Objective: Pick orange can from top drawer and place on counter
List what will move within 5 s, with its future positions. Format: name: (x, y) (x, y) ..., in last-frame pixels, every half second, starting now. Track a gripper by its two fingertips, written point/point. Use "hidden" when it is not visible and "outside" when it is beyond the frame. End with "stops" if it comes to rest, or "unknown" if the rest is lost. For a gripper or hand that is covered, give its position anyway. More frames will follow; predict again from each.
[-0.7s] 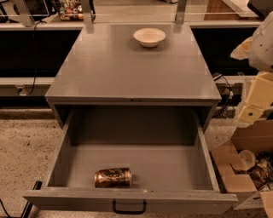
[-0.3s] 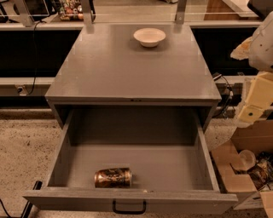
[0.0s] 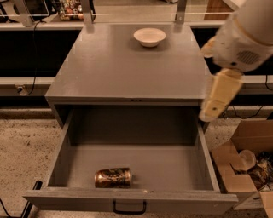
robot gripper: (206, 119)/(202, 53) (171, 123)/(170, 59) (146, 141)/(144, 80) (131, 162)/(124, 106) (125, 172)/(116, 125) (123, 168)/(115, 134) (122, 177)/(113, 145) (120, 186)/(111, 154) (117, 188)/(109, 159) (115, 189)/(108, 165) (113, 185)/(107, 166)

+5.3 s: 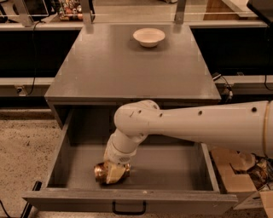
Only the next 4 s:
orange can: (112, 172) (114, 154) (122, 132) (130, 108) (134, 86) (130, 78) (127, 80) stops
robot gripper: (110, 182)/(106, 163) (112, 165)/(107, 143) (119, 144)/(113, 121) (127, 119)/(122, 97) (131, 96)/(126, 77) (127, 88)/(123, 69) (124, 88)/(121, 71) (126, 94)/(122, 65) (128, 99)/(123, 60)

